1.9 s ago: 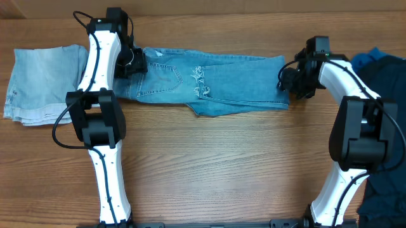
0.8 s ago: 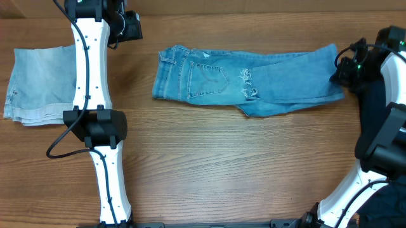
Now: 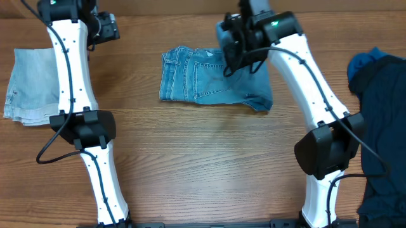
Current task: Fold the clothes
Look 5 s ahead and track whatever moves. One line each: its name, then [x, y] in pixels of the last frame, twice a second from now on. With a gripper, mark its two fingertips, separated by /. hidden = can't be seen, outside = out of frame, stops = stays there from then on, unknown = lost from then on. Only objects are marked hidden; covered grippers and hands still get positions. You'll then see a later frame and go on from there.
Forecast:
medium-blue ripped jeans: [218, 74] [211, 77] [196, 77] [197, 77] [197, 75] [198, 74] [199, 72] [196, 73] [193, 74] [191, 74] [190, 76]
robot's left gripper: [93, 41]/[116, 35] [91, 42]/[114, 36] [92, 44]/[114, 38] [118, 48]/[140, 41] [156, 66]/[175, 61] [176, 62]/[176, 62] [176, 54]/[176, 54] [150, 51]/[170, 52] [167, 64]/[167, 64] [158, 87]/[158, 87] [159, 61]/[161, 61]
robot's right gripper: [225, 63]/[226, 63] [200, 71]/[200, 71] [175, 71]/[178, 70] [189, 65]/[209, 60] [263, 62]/[289, 64] [270, 62]/[296, 64] [271, 62]/[297, 64] [271, 63]/[297, 65] [273, 66]/[296, 67] [258, 80]/[258, 80] [223, 106]/[223, 106]

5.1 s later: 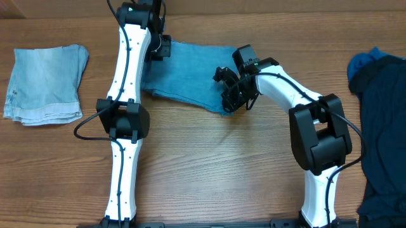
medium-blue ripped jeans: [190, 76] [192, 76] [192, 77] [192, 77] [190, 76] [191, 79] [193, 83] [195, 88] stops
robot's left gripper: [161, 60]/[161, 60] [160, 64]/[160, 64] [161, 38]/[164, 38] [165, 43]/[168, 43] [153, 48]/[153, 48] [156, 81]/[156, 81] [166, 73]/[166, 73] [159, 71]/[159, 71] [161, 79]/[161, 79] [160, 59]/[160, 59] [162, 74]/[162, 74]
robot's right gripper: [223, 107]/[223, 107] [226, 110]/[226, 110] [220, 71]/[220, 71] [220, 75]/[220, 75] [211, 79]/[211, 78] [220, 99]/[220, 99] [226, 102]/[226, 102] [218, 73]/[218, 73] [218, 71]/[218, 71] [205, 55]/[205, 55] [192, 76]/[192, 76]

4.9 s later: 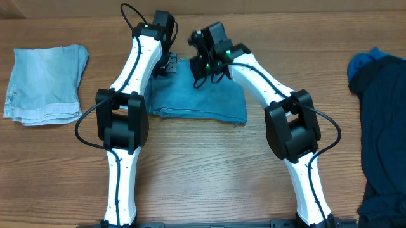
medium-blue ripped jeans: [196, 90] [195, 90] [196, 90] [196, 89] [196, 89] [196, 89] [195, 89] [195, 89] [195, 89] [203, 90] [203, 84]
robot's left gripper: [162, 74]/[162, 74] [159, 67]/[159, 67] [159, 69]/[159, 69] [162, 75]/[162, 75] [163, 92]/[163, 92] [168, 121]/[169, 121] [120, 71]/[152, 63] [139, 95]/[163, 89] [147, 92]/[170, 89] [166, 92]/[172, 91] [168, 83]/[169, 83]
robot's right gripper: [191, 71]/[191, 71] [202, 68]/[202, 68] [184, 108]/[184, 108] [183, 127]/[183, 127] [225, 87]/[225, 87] [228, 94]/[231, 94] [236, 71]/[260, 70] [234, 74]/[258, 71] [225, 78]/[246, 76] [217, 83]/[238, 81] [225, 76]/[243, 75]

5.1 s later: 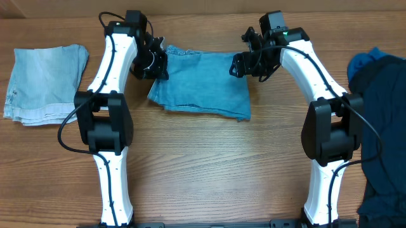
medium-blue ripped jeans: [202, 82] [207, 84] [210, 79] [204, 62] [170, 45] [117, 28] [72, 24] [51, 38] [50, 47] [46, 54] [52, 65]
robot's left gripper: [166, 78]/[167, 78] [173, 80]/[174, 81] [172, 83]/[184, 85] [181, 68]/[182, 68] [144, 28]/[145, 28] outside [28, 1]/[29, 0] [10, 23]/[11, 22] [4, 33]/[4, 32] [1, 49]/[1, 48] [15, 78]/[16, 76]
robot's right gripper: [228, 75]/[246, 73] [233, 86]/[236, 85] [233, 86]/[236, 85] [243, 71]/[243, 71] [289, 65]/[289, 65] [289, 69]/[289, 69] stops

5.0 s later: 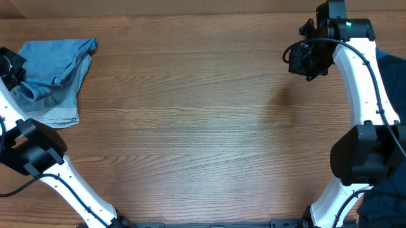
medium-blue ripped jeans: [52, 65] [48, 79] stops
robot's left gripper: [15, 78]/[16, 76] [0, 105]/[17, 81] [30, 112]/[30, 112] [17, 46]/[17, 46] [79, 97]/[79, 97] [83, 46]/[106, 31] [122, 42]/[151, 30] stops
robot's right gripper: [288, 71]/[289, 71] [287, 71]/[290, 71] [284, 72]/[289, 72] [283, 71]/[290, 72] [282, 71]/[292, 73] [313, 69]/[343, 80] [335, 70]/[364, 85] [335, 70]/[364, 85] [335, 70]/[364, 85] [339, 48]/[385, 55] [352, 198]/[405, 184]

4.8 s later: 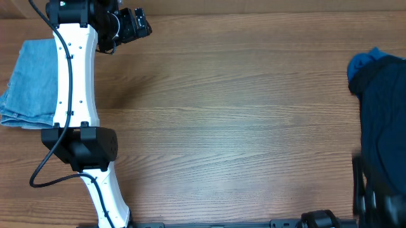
robot's left gripper: [122, 42]/[151, 30] [121, 41]/[151, 30] [121, 41]/[151, 30] [121, 41]/[151, 30] [121, 41]/[151, 30] [121, 41]/[151, 30] [121, 41]/[151, 30] [107, 27]/[141, 16] [30, 98]/[90, 91] [73, 119]/[118, 114] [101, 119]/[135, 117]
robot's right gripper: [356, 153]/outside [316, 167]/[361, 158] [292, 133]/[330, 121] [294, 126]/[329, 118] [286, 128]/[317, 124] [286, 129]/[319, 127] stops

